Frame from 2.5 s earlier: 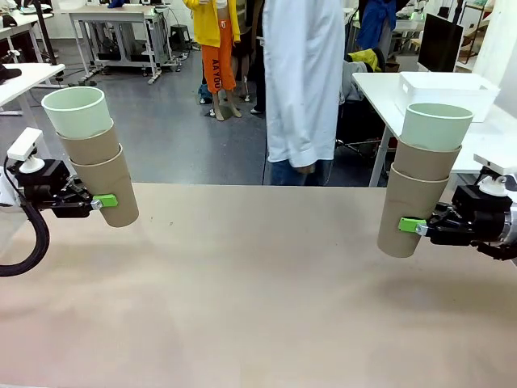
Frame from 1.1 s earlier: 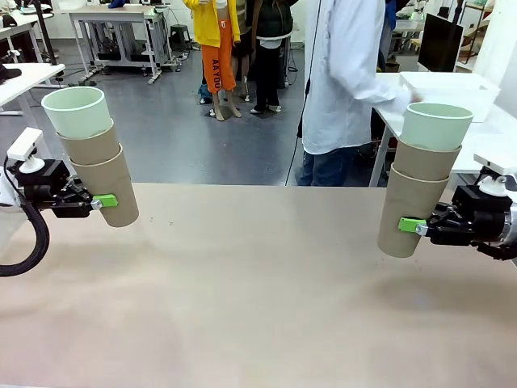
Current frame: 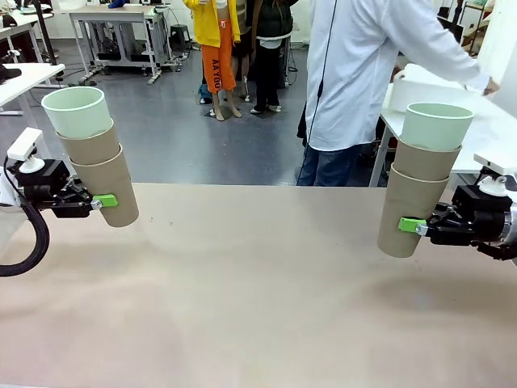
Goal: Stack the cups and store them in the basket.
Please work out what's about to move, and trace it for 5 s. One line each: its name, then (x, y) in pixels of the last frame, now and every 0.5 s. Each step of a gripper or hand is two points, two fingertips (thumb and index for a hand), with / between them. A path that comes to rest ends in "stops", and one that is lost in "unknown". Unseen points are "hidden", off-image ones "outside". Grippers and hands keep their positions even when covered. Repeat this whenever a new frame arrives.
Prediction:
white plastic basket: (439, 90) (420, 72) (401, 73) (381, 85) (362, 98) (308, 120) (262, 156) (254, 199) (254, 225) stops
hand on the left: (490, 86)/(493, 93) (448, 64)/(449, 74) (406, 61)/(406, 72) (362, 70)/(362, 83) (318, 80)/(317, 93) (238, 93)/(239, 108) (185, 122)/(178, 132) (171, 161)/(159, 171) (166, 186)/(153, 197) stops
hand on the right: (403, 74)/(398, 78) (398, 35)/(395, 43) (399, 40)/(397, 48) (401, 49)/(401, 56) (403, 58)/(405, 64) (369, 84)/(376, 88) (342, 126)/(349, 136) (346, 169)/(353, 177) (353, 194)/(360, 200) (352, 195)/(360, 200) (351, 190)/(359, 197)

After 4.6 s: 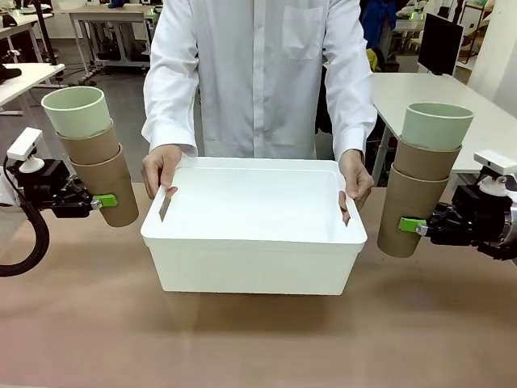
stack of brown and green cups: (95, 155) (95, 155) (95, 155) (89, 147) (82, 121) (119, 111) (184, 140) (213, 171) (241, 203) (259, 225) (259, 233)
white plastic basket: (254, 225) (251, 221) (252, 213) (249, 211) (248, 212) (249, 212) (252, 212) (254, 213) (257, 214) (261, 214) (266, 213)
hand on the left: (166, 187)/(153, 197) (162, 186)/(151, 195) (161, 197)/(152, 204) (159, 203)/(150, 211) (158, 204)/(148, 213) (160, 203)/(149, 213) (161, 203)/(151, 213) (163, 205)/(153, 214) (165, 207)/(154, 216) (168, 209)/(158, 217) (174, 209)/(164, 217)
hand on the right: (352, 196)/(360, 200) (351, 189)/(359, 196) (343, 163)/(351, 176) (334, 156)/(340, 171) (332, 159)/(339, 173) (334, 161)/(341, 176) (337, 163)/(344, 179) (340, 167)/(347, 182) (343, 170)/(350, 184) (346, 172)/(353, 185) (349, 171)/(356, 184)
robot's left gripper: (117, 200)/(130, 176) (117, 200)/(130, 176) (117, 200)/(130, 176) (117, 200)/(129, 176) (92, 167)/(107, 146) (117, 167)/(130, 146) (190, 195)/(194, 173) (218, 214)/(219, 193) (235, 240)/(235, 219) (240, 267)/(242, 244) (246, 273)/(248, 246)

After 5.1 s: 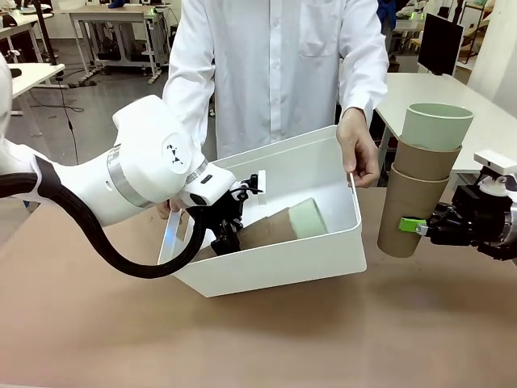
stack of brown and green cups: (259, 234) (251, 240) (250, 248) (247, 247) (246, 247) (252, 249) (260, 252) (267, 254) (273, 256) (278, 256) (282, 256)
stack of brown and green cups: (421, 177) (421, 177) (421, 177) (421, 177) (421, 177) (421, 177) (421, 177) (421, 177) (410, 153) (391, 113) (366, 101)
white plastic basket: (267, 213) (263, 210) (260, 209) (258, 214) (258, 218) (255, 218) (249, 217) (242, 216) (244, 215) (250, 216) (254, 217)
hand on the left: (175, 209)/(165, 217) (171, 205)/(161, 213) (170, 205)/(160, 213) (166, 188)/(156, 197) (164, 180)/(154, 189) (164, 175)/(154, 184) (164, 162)/(153, 173) (163, 150)/(152, 162) (166, 147)/(155, 159) (170, 150)/(159, 162) (173, 152)/(162, 164)
hand on the right: (350, 171)/(357, 183) (348, 169)/(355, 183) (345, 173)/(352, 186) (353, 187)/(361, 198) (357, 196)/(365, 206) (357, 201)/(364, 211) (353, 209)/(360, 219) (350, 218)/(356, 227) (351, 221)/(357, 230) (355, 220)/(362, 229) (357, 219)/(365, 229)
robot's left gripper: (248, 272)/(249, 246) (244, 263)/(248, 235) (202, 214)/(210, 190) (114, 153)/(129, 129) (30, 145)/(58, 120) stops
robot's right gripper: (384, 204)/(398, 222) (384, 204)/(398, 222) (384, 204)/(398, 222) (384, 204)/(398, 223) (384, 204)/(398, 222) (384, 204)/(398, 222) (384, 204)/(398, 222) (384, 204)/(398, 222) (387, 195)/(400, 214) (391, 143)/(400, 159) (351, 141)/(350, 158)

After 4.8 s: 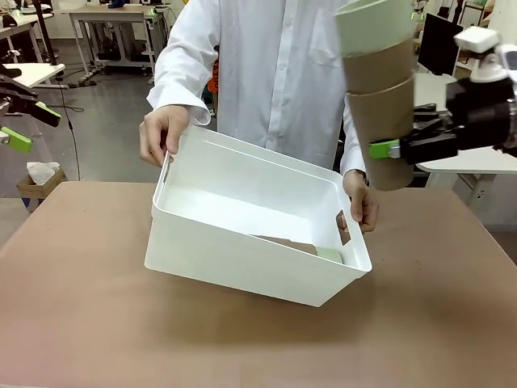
stack of brown and green cups: (281, 256) (282, 256) (284, 256) (285, 257) (287, 259) (289, 259) (290, 259) (292, 258) (293, 257) stops
stack of brown and green cups: (380, 89) (343, 118) (306, 148) (280, 174) (279, 177) (274, 182) (262, 190) (250, 199) (253, 206) (264, 214) (276, 221)
white plastic basket: (254, 217) (255, 216) (257, 216) (258, 217) (259, 219) (261, 220) (262, 219) (264, 218) (266, 218) (268, 218) (271, 218)
hand on the left: (173, 152)/(162, 164) (174, 151)/(163, 164) (174, 150)/(165, 164) (174, 150)/(166, 166) (174, 152)/(166, 168) (175, 153)/(167, 168) (177, 152)/(169, 167) (178, 151)/(171, 165) (180, 152)/(172, 166) (182, 154)/(174, 168) (183, 156)/(175, 170)
hand on the right: (357, 219)/(364, 229) (358, 219)/(365, 229) (359, 218)/(366, 229) (360, 219)/(367, 230) (362, 221)/(368, 231) (363, 221)/(370, 231) (364, 220)/(371, 230) (365, 219)/(373, 229) (366, 218)/(374, 228) stops
robot's right gripper: (367, 133)/(370, 150) (333, 152)/(328, 170) (312, 173)/(303, 193) (303, 193)/(294, 215) (300, 197)/(291, 218) (298, 201)/(290, 223) (277, 200)/(272, 225) (269, 208)/(265, 233) (272, 205)/(266, 234) (297, 179)/(290, 207) (356, 132)/(351, 153)

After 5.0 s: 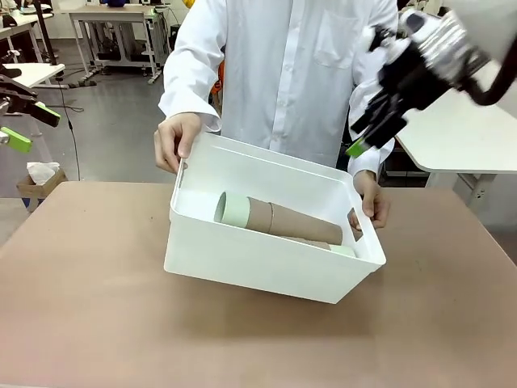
stack of brown and green cups: (296, 255) (297, 242) (297, 228) hidden hidden hidden hidden hidden hidden hidden hidden
stack of brown and green cups: (276, 221) (278, 211) (279, 201) (279, 194) (278, 174) (274, 146) (270, 127) (276, 116) (346, 94) (403, 65) hidden
white plastic basket: (271, 218) (268, 210) (265, 201) (263, 196) (263, 175) (259, 148) (263, 133) (284, 124) (353, 99) (396, 71) (408, 70)
hand on the left: (183, 156)/(175, 170) (177, 156)/(169, 169) (170, 157)/(163, 168) (166, 154)/(159, 166) (174, 133)/(167, 145) (184, 111)/(177, 121) (190, 100)/(187, 111) (210, 97)/(212, 112) (312, 83)/(315, 95) (389, 61)/(391, 72) (415, 60)/(415, 70)
hand on the right: (368, 215)/(376, 225) (366, 195)/(374, 205) (363, 175)/(372, 184) (360, 164)/(369, 173) (355, 144)/(364, 154) (336, 120)/(343, 128) (328, 103)/(336, 109) (338, 89)/(347, 92) (386, 59)/(391, 63) (405, 34)/(408, 38) (401, 36)/(404, 40)
robot's right gripper: (356, 132)/(351, 153) (417, 124)/(420, 137) (431, 132)/(436, 146) stops

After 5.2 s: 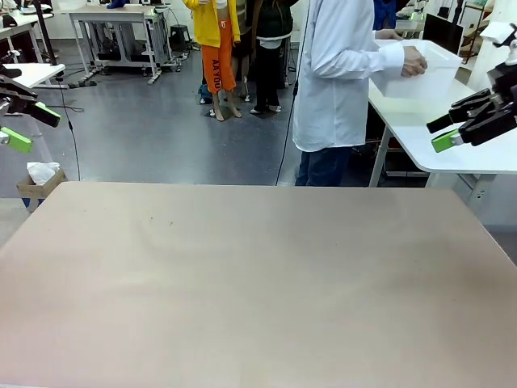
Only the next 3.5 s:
white plastic basket: (413, 70) (434, 86) (443, 95) (444, 97) stops
hand on the left: (425, 59)/(425, 70) (455, 76)/(454, 86) (453, 94)/(450, 103) (427, 109)/(423, 117) (381, 132)/(375, 138) (332, 153)/(325, 157) (325, 152)/(318, 158) (336, 153)/(330, 160)
hand on the right: (400, 37)/(403, 41) (419, 54)/(422, 58) outside outside outside outside outside outside

